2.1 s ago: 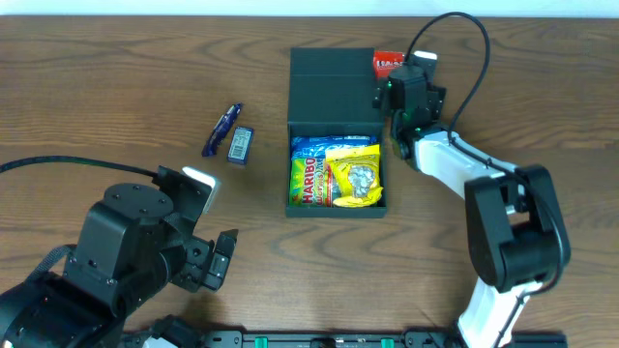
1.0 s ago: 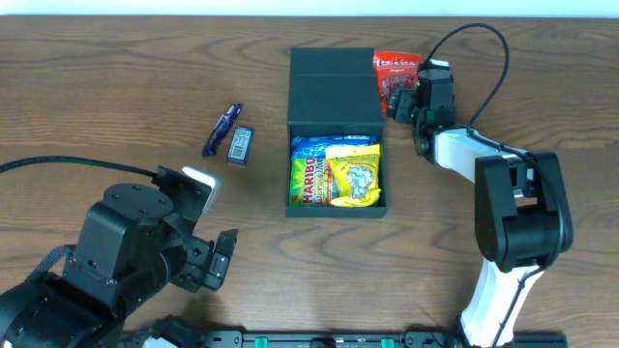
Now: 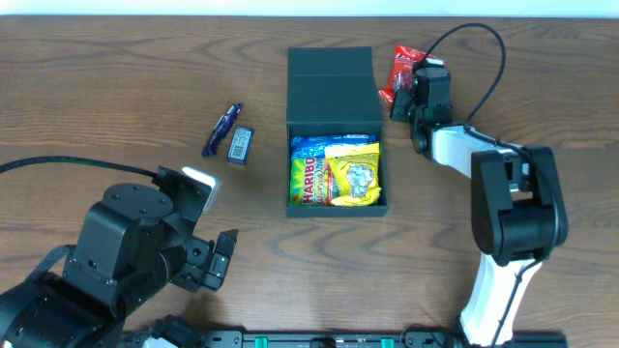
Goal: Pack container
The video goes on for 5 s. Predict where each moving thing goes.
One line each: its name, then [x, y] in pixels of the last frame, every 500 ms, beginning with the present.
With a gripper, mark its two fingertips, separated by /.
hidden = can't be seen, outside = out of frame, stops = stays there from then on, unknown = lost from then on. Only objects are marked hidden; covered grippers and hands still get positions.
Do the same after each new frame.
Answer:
red candy bag: [407, 78] [420, 100] [393, 101] [315, 147] [314, 165] [317, 174] stops
right gripper: [402, 96]/[411, 98] [418, 111]/[426, 113] [397, 116]/[404, 116] [324, 161]/[330, 156] [318, 175]/[324, 170] [315, 179]/[320, 174] [312, 179]/[318, 174] [315, 174]/[321, 169] [316, 172]/[321, 167] [312, 176]/[318, 171] [310, 181]/[318, 175]

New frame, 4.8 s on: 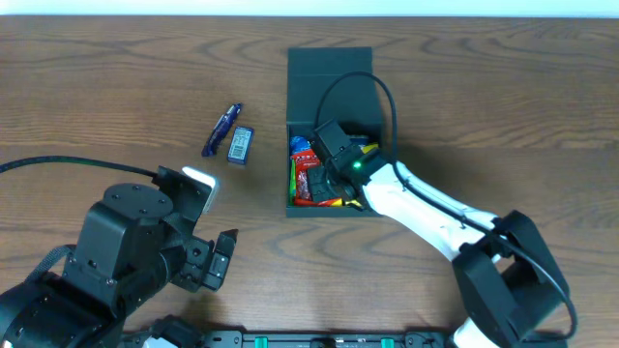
left gripper: [186, 215]/[235, 232] [186, 215]/[235, 232] [186, 215]/[235, 232] [186, 215]/[235, 232] [186, 215]/[235, 232] [186, 215]/[235, 232] [186, 214]/[235, 232] [186, 213]/[236, 231] [186, 203]/[237, 217] [189, 166]/[240, 175] [183, 133]/[230, 138]
right gripper: [310, 180]/[316, 175] [310, 182]/[320, 175] [337, 189]/[354, 174] [339, 193]/[360, 177] [342, 195]/[362, 178] [343, 185]/[365, 168] [349, 180]/[376, 161] [357, 190]/[389, 166] [357, 190]/[389, 166] [358, 192]/[392, 168] [373, 205]/[414, 181]

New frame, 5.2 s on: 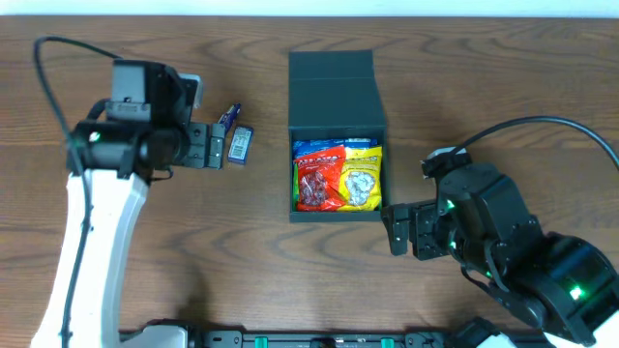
dark blue chocolate bar: [221, 130] [221, 130] [221, 130] [221, 130] [221, 130] [218, 132] [212, 134] [248, 130] [311, 138] [326, 138] [327, 138]
left gripper: [177, 126]/[222, 129] [196, 119]/[233, 123] [201, 120]/[233, 125] [205, 124]/[232, 129] [210, 127]/[228, 131] [212, 131]/[223, 134] [208, 131]/[218, 133] [243, 125]/[250, 130] [305, 133]/[308, 143] [319, 132]/[320, 143] [313, 127]/[323, 147]

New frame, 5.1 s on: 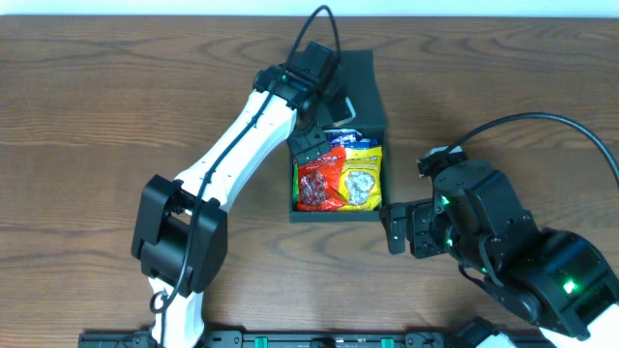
small blue pack with barcode: hidden [241, 145] [241, 145] [241, 145] [241, 145] [241, 145] hidden hidden [236, 159] hidden hidden
left gripper: [311, 126]/[324, 148] [253, 111]/[281, 130] [221, 110]/[255, 118] [226, 115]/[258, 121] [227, 124]/[259, 129] [232, 135]/[262, 141] [234, 139]/[258, 143] [231, 146]/[251, 151] [234, 155]/[252, 159] [264, 164]/[282, 168] [293, 174]/[311, 177]

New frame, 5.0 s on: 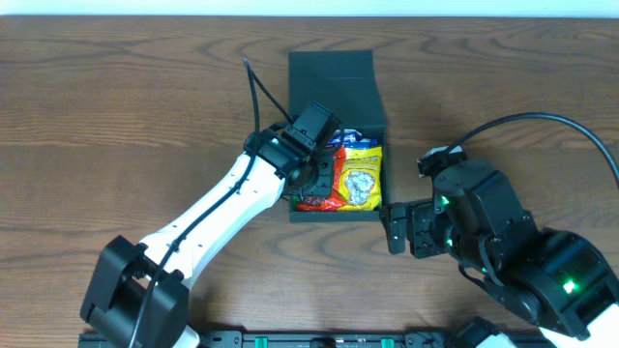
left gripper: [293, 174]/[311, 177] [292, 175]/[314, 177] [284, 165]/[309, 168] [250, 145]/[278, 149] [224, 133]/[249, 136] [238, 122]/[257, 124] [253, 110]/[265, 112] [267, 104]/[275, 106] [282, 107]/[287, 110] [285, 102]/[289, 106] [283, 107]/[287, 111]
right gripper: [381, 212]/[425, 189] [381, 212]/[425, 189] [381, 212]/[425, 189] [380, 211]/[423, 188] [382, 197]/[421, 177] [393, 169]/[418, 155] [404, 141]/[415, 132] [403, 122]/[406, 117] [384, 118]/[386, 113] [381, 110]/[383, 105] [378, 111]/[379, 106]

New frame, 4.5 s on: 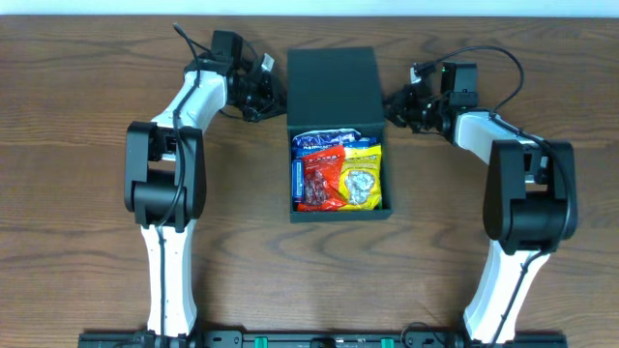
dark green box with hinged lid: [338, 134] [339, 147] [341, 160] [342, 173] stops
left gripper: [285, 102]/[289, 106] [283, 107]/[287, 111] [281, 112]/[285, 116] [279, 117]/[282, 121] [273, 118]/[277, 122] [265, 113]/[269, 117] [252, 130]/[257, 135] [251, 170]/[256, 174] [250, 210]/[256, 214] [228, 222]/[246, 228] [167, 231]/[219, 249]
right gripper: [381, 110]/[383, 105] [378, 111]/[379, 106] [375, 111]/[376, 107] [371, 111]/[372, 107] [377, 107]/[378, 103] [396, 100]/[398, 95] [415, 110]/[417, 105] [413, 125]/[415, 120] [410, 140]/[412, 135] [409, 147]/[411, 142] [409, 147]/[411, 142]

